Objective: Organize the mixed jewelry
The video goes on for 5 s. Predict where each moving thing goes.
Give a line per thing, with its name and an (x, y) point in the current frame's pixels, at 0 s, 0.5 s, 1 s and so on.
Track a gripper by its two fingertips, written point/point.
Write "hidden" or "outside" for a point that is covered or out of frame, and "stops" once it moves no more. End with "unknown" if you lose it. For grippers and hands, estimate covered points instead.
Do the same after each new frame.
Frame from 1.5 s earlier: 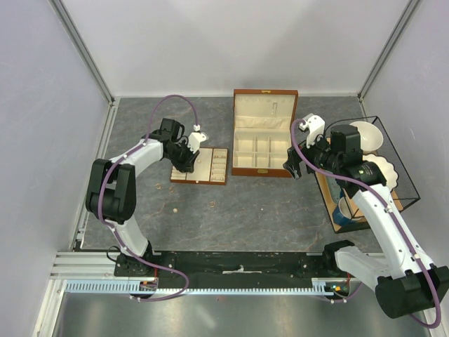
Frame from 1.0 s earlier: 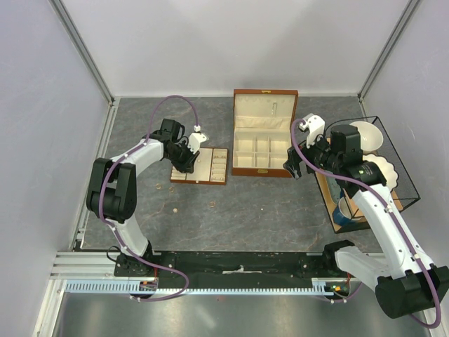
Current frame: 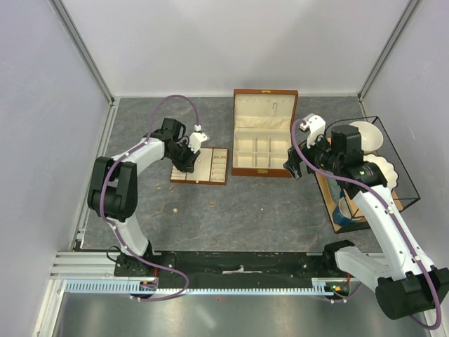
robot's left gripper: (192, 169)/(193, 171) (192, 169)/(193, 170) (193, 168)/(195, 170) (193, 167)/(195, 170) (194, 168)/(196, 170) (193, 165)/(197, 172) (187, 160)/(193, 170) (168, 205)/(173, 215) (166, 206)/(171, 215) (169, 202)/(173, 210) (169, 200)/(174, 209)

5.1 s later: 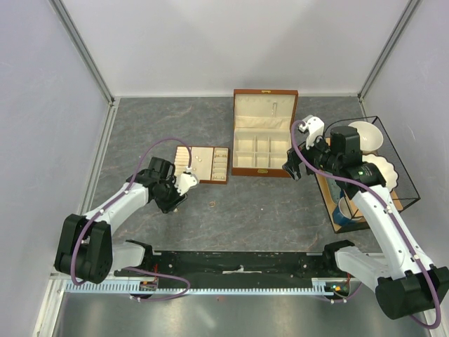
robot's left gripper: (169, 200)/(174, 208) (167, 200)/(172, 208) (168, 199)/(173, 208) (173, 194)/(177, 204) (174, 200)/(176, 210) (174, 202)/(177, 212) (174, 199)/(177, 208) (173, 198)/(177, 207) (170, 195)/(174, 205) (168, 192)/(172, 201) (166, 190)/(170, 199)

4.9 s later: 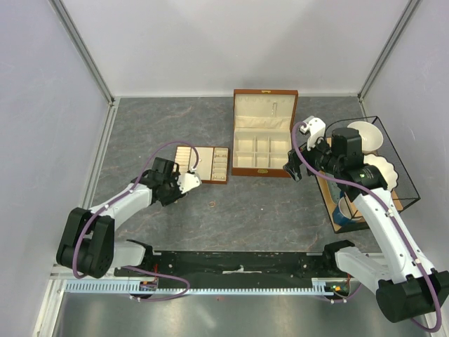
robot's left gripper: (167, 189)/(171, 199) (168, 196)/(174, 206) (172, 198)/(179, 205) (172, 197)/(179, 204) (173, 198)/(178, 202) (172, 199)/(177, 203) (174, 199)/(179, 203) (174, 198)/(178, 202) (175, 200)/(177, 201) (175, 192)/(176, 194) (186, 166)/(188, 167)

